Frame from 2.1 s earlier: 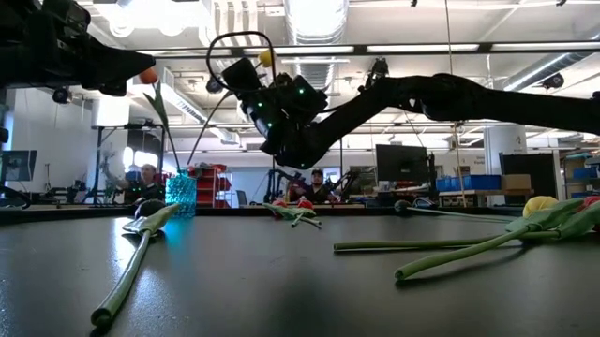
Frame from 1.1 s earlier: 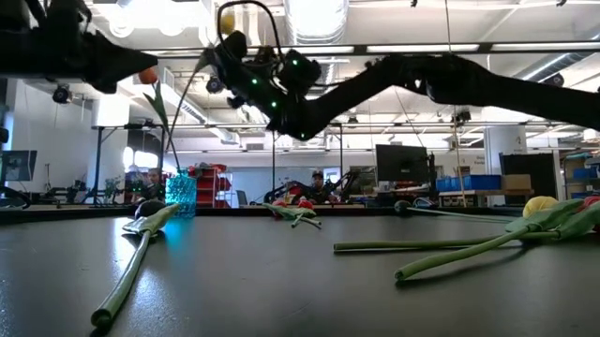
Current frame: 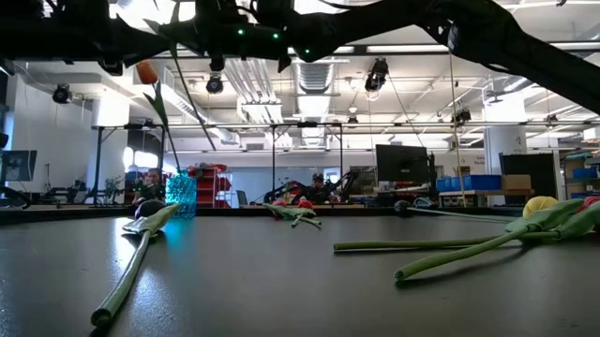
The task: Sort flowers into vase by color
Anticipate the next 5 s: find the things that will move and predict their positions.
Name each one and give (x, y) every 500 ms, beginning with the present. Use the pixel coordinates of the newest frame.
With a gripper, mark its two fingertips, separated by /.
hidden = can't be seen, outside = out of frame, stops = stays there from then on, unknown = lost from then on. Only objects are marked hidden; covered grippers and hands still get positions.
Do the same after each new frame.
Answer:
yellow tulip: (178, 56) (174, 61) (172, 58) (172, 55) (173, 53) (180, 56) (186, 62) (203, 71) (210, 81) (205, 83) (200, 92)
left gripper: (174, 41)/(171, 46) (174, 49)/(171, 55) (173, 50)/(170, 56) (173, 44)/(170, 50) (175, 42)/(172, 47) (188, 50)/(185, 55) (193, 59)/(189, 64) (214, 62)/(207, 75) (229, 72)/(220, 89) (227, 74)/(218, 91) (224, 80)/(215, 96)
right gripper: (159, 29)/(162, 33) (157, 34)/(160, 37) (160, 31)/(163, 35) (159, 23)/(162, 27) (159, 19)/(163, 24) (171, 28)/(179, 34) (219, 39)/(228, 40) (280, 56)/(287, 58) (339, 37)/(343, 41) stops

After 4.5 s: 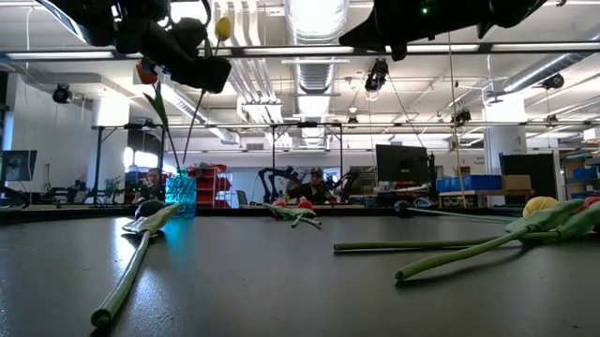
yellow tulip: (205, 83) (200, 92) (195, 101) (193, 111) (195, 123) (203, 124) (208, 123) stops
left gripper: (227, 74)/(218, 91) (224, 80)/(215, 96) (220, 85)/(211, 101) (218, 94)/(208, 109) (218, 108)/(206, 123) (220, 98)/(205, 120) (223, 94)/(210, 113) (219, 102)/(214, 106) (196, 95)/(193, 99) (188, 96)/(186, 101) (187, 94)/(185, 98)
right gripper: (337, 40)/(341, 44) (337, 40)/(341, 44) (337, 40)/(341, 44) (337, 40)/(341, 44) (337, 41)/(341, 45) (337, 42)/(341, 45) (340, 50)/(344, 53) (340, 74)/(345, 78) (319, 121)/(327, 125) (304, 175)/(318, 178) (297, 207)/(308, 208)

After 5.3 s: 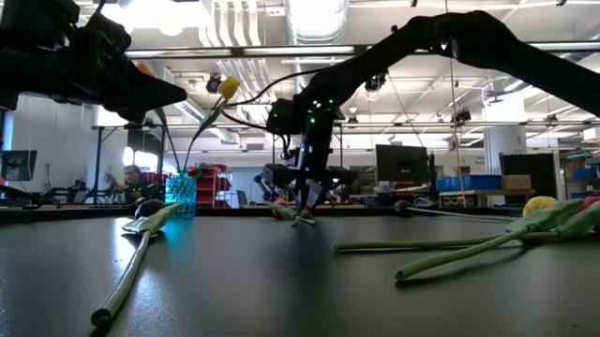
yellow tulip: (206, 121) (206, 121) (206, 121) (206, 121) (206, 121) (206, 121) (206, 121) (206, 121) (206, 121) (211, 122) (218, 124)
orange tulip: (303, 213) (308, 157) (352, 130) (381, 113) (382, 111) (379, 109) stops
pink tulip: (289, 213) (315, 214) stops
left gripper: (187, 93)/(185, 97) (173, 141)/(164, 152) (168, 131)/(162, 151) (165, 125)/(161, 153) (165, 139)/(159, 165) (168, 152)/(160, 177) (171, 154)/(163, 179) (177, 151)/(168, 176) (188, 158)/(177, 181) (197, 162)/(184, 185) (201, 158)/(188, 185)
right gripper: (299, 213)/(306, 213) (305, 163)/(308, 162) (330, 123)/(335, 123) (349, 99)/(354, 100) (350, 96)/(354, 97) (346, 93)/(351, 94) stops

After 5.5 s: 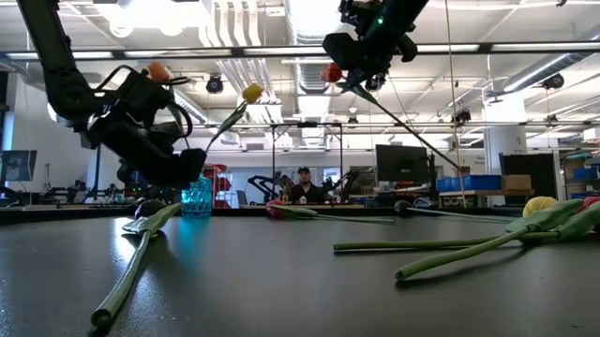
orange tulip: (378, 106) (322, 78) (267, 55) (231, 33) (207, 54) (208, 72) (208, 85) (208, 96) (205, 106) (204, 111) (208, 113)
left gripper: (205, 154)/(191, 185) (195, 163)/(189, 167) (196, 107)/(193, 111) (179, 92)/(176, 96) (161, 76)/(159, 80) (159, 69)/(157, 74) stops
right gripper: (340, 91)/(345, 92) (305, 66)/(310, 68) (257, 29)/(262, 33) (226, 2)/(230, 6) (198, 23)/(205, 28) (196, 47)/(205, 51) (197, 61)/(206, 66) (198, 74)/(207, 78) (198, 84)/(208, 89) (198, 87)/(207, 92) (200, 88)/(209, 94)

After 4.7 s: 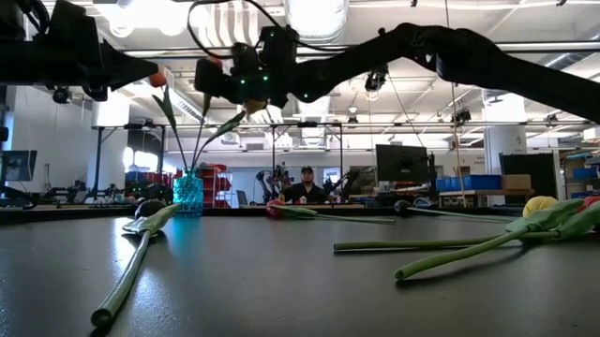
orange tulip: (204, 112) (210, 113) (211, 102) (208, 108) (206, 120) (203, 116) (201, 112) (196, 110) (189, 117) stops
left gripper: (158, 66)/(157, 71) (158, 66)/(157, 71) (158, 66)/(157, 71) (158, 66)/(157, 71) (158, 67)/(157, 71) (158, 67)/(157, 72) (158, 67)/(157, 72) (159, 69)/(157, 74) (160, 72)/(158, 77) (161, 77)/(159, 82) (163, 82)/(161, 87)
right gripper: (198, 86)/(207, 92) (201, 90)/(211, 95) (202, 77)/(213, 83) (202, 82)/(212, 88) (201, 94)/(211, 101) (200, 87)/(211, 94) (200, 80)/(211, 88) (199, 43)/(206, 77) (219, 43)/(225, 85) (279, 116)/(284, 117) (409, 139)/(417, 141)

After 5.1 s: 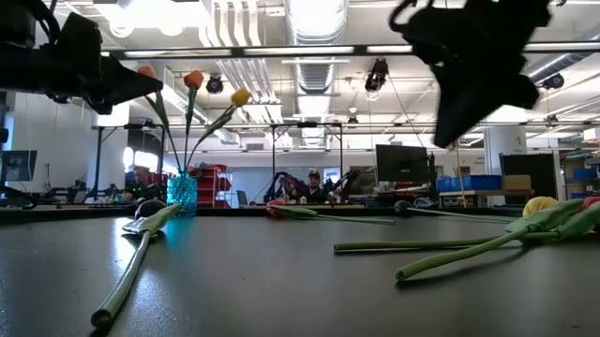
yellow tulip: (509, 234) (509, 234) (502, 234) (496, 234) (495, 234) (495, 234) (494, 234) (472, 224) (386, 170) (299, 117) (247, 84)
left gripper: (163, 83)/(161, 88) (166, 91)/(164, 96) (167, 93)/(165, 97) (167, 94)/(166, 99) (170, 101)/(169, 106) (173, 108)/(171, 112) (176, 115)/(173, 120) (182, 110)/(180, 116) (204, 82)/(208, 94) (227, 54)/(236, 72) (240, 36)/(253, 59)
right gripper: (435, 143)/(443, 146) (497, 200)/(531, 200) (468, 186)/(490, 186) (434, 160)/(441, 161) (475, 161)/(484, 161) (523, 179)/(535, 179) (543, 209)/(556, 209) (514, 191)/(527, 193) (433, 127)/(443, 131) (351, 64)/(359, 68) (302, 25)/(308, 31)

